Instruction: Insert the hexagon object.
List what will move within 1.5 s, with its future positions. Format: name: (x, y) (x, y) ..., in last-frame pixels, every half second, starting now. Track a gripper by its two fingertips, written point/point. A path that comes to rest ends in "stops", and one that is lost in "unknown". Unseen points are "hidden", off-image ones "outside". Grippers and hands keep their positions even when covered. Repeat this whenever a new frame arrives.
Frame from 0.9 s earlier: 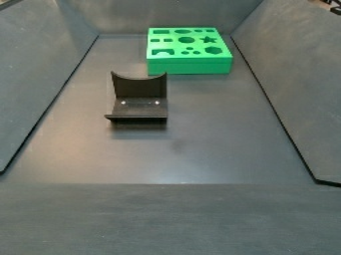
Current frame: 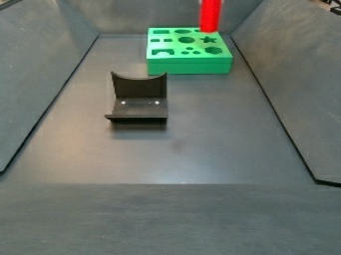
red hexagon peg: (210, 10) (214, 23) (218, 35) (219, 40)
gripper: (200, 4)/(222, 4) (205, 17)/(226, 17) (208, 29)/(229, 29) (209, 36)/(230, 36)

